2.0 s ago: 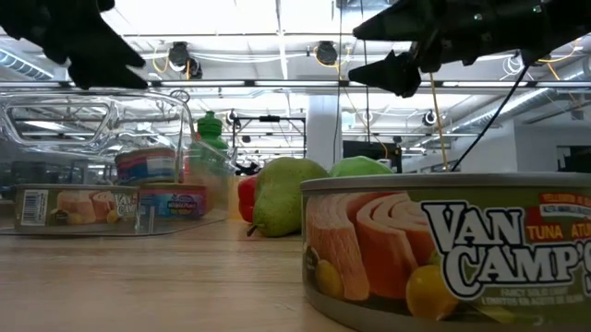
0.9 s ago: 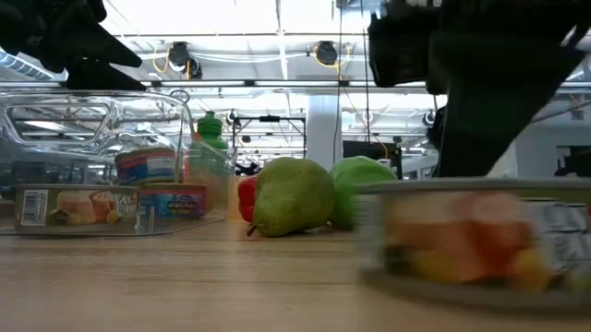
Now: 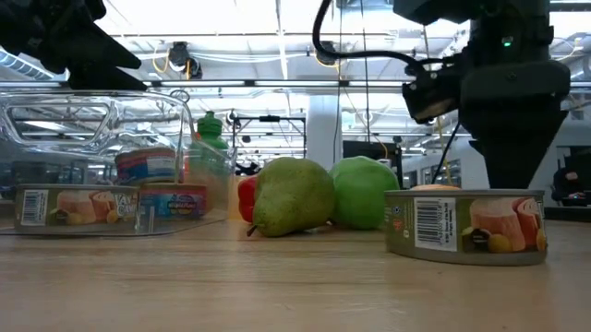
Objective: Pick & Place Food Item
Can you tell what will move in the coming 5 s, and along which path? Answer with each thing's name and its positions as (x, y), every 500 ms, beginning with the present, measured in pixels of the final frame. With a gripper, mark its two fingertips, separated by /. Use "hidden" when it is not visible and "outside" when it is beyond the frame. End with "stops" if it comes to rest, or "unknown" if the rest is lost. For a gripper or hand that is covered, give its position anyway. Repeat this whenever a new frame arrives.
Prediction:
green Van Camp's tuna can: (465, 227) (465, 227) (481, 225) (473, 222) (473, 212) (501, 186) (484, 185) (467, 184) (457, 184) stops
robot's left gripper: (148, 87)/(140, 63) (148, 87)/(140, 64) (148, 87)/(140, 63) (148, 87)/(140, 63) (147, 87)/(140, 64) (148, 87)/(140, 62) (152, 75)/(147, 39) (155, 99)/(158, 69) (173, 107)/(176, 79) stops
robot's right gripper: (501, 213)/(504, 206) (469, 186)/(477, 201) (479, 204)/(488, 201) (489, 225)/(505, 209) (506, 212)/(525, 198) (520, 209)/(538, 189) (518, 206)/(537, 185) (477, 235)/(501, 235) (432, 181)/(455, 196) (451, 75)/(458, 129) (480, 162)/(485, 190)

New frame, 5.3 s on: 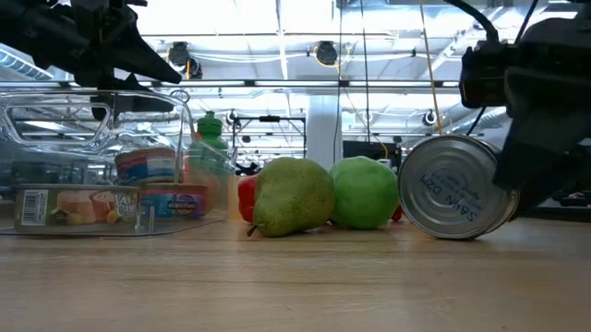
green Van Camp's tuna can: (459, 187) (421, 112) (382, 37) (369, 29) (355, 20) (249, 55) (156, 104) (99, 143) (86, 138) (70, 146) (54, 160)
clear plastic bin: (103, 163) (103, 163) (103, 163) (103, 163) (103, 163) (103, 163) (103, 163) (102, 163) (94, 160) stops
robot's left gripper: (176, 106)/(180, 79) (176, 105)/(180, 80) (216, 45)/(206, 10) (298, 28)/outside (332, 18)/outside (275, 27)/(270, 21) (125, 90)/(110, 96) (119, 129)/(95, 138) (126, 129)/(87, 133) (133, 114)/(95, 112) (148, 61)/(124, 35)
robot's right gripper: (489, 188)/(498, 218) (459, 171)/(460, 190) (379, 19)/(377, 41) outside/(345, 17) outside/(343, 10) outside outside/(349, 11) outside/(349, 12) outside/(350, 17) outside/(350, 17) outside/(352, 23)

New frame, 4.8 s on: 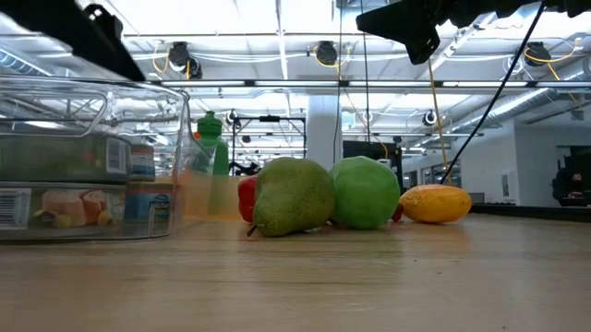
orange-yellow mango: (436, 204) (436, 204) (436, 204) (436, 204) (437, 205) (427, 188) (364, 124) (331, 134) (322, 154) hidden hidden
robot's left gripper: (144, 82)/(114, 66) (144, 39)/outside (131, 66)/(124, 33) (137, 58)/(128, 27) (151, 64)/(149, 45) (153, 69)/(154, 50) (164, 63)/(146, 43) (173, 84)/(166, 71) (174, 89)/(166, 74) (174, 89)/(162, 71) (174, 88)/(166, 67)
robot's right gripper: outside/(351, 21) outside/(352, 25) (354, 19)/(353, 41) (408, 158)/(428, 161) (415, 205)/(437, 202) (419, 192)/(435, 191) (344, 103)/(357, 114) (320, 120)/(332, 127) (314, 149)/(333, 154) (302, 92)/(315, 105) (324, 122)/(335, 134)

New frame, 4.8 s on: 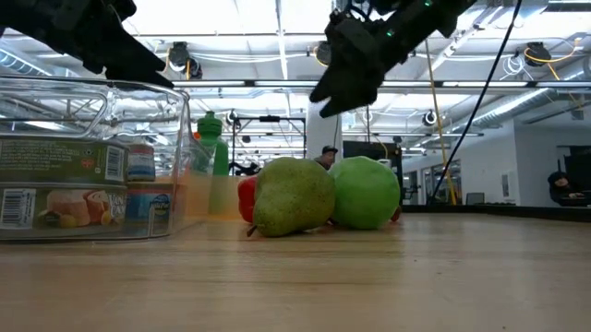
bunch of red grapes: (371, 207) (371, 207) (371, 207) (371, 207) hidden hidden hidden hidden (354, 199) (333, 156) (311, 113)
robot's right gripper: (310, 101)/(321, 114) (354, 167)/(367, 169) (369, 194)/(376, 192) (375, 203)/(381, 201) (350, 173)/(351, 173) (325, 111)/(325, 111) (328, 66)/(328, 66) (338, 139)/(345, 149) (357, 183)/(364, 185) (360, 192)/(360, 192) (318, 93)/(318, 93)

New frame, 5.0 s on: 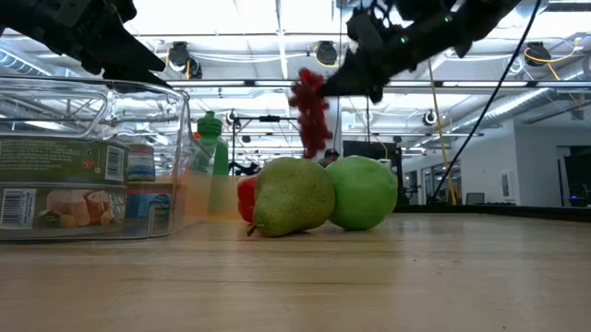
bunch of red grapes: (311, 113) hidden hidden hidden hidden (308, 184) stops
green pear: (292, 197) (292, 197) (292, 197) (292, 197) (276, 197) (261, 197) (253, 197) stops
red bell pepper: (263, 198) (263, 198) (263, 198) (263, 198) hidden hidden hidden hidden (320, 201) (317, 201) (314, 201)
robot's right gripper: (318, 93)/(318, 93) (335, 124)/(335, 124) (327, 134)/(336, 138) (313, 161)/(317, 163) (316, 218)/(324, 215) (323, 216)/(327, 214) (324, 208)/(330, 207) (325, 215)/(330, 214) (325, 213)/(326, 212) (313, 205)/(320, 205) (308, 205)/(315, 204)

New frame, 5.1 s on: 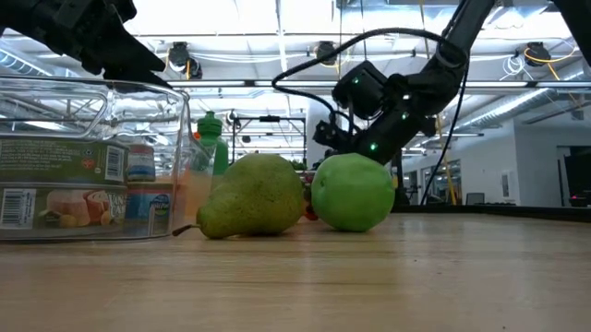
red bell pepper: (313, 201) hidden hidden hidden hidden hidden hidden hidden hidden hidden (360, 148)
robot's right gripper: (309, 211)/(316, 209) (310, 216)/(314, 215) (307, 198)/(307, 198) (336, 142)/(336, 142) (337, 145)/(348, 149) (304, 152)/(307, 157) (296, 183)/(299, 184) (300, 187)/(301, 187) (301, 187)/(301, 187) (320, 108)/(320, 108) (378, 126)/(378, 125)

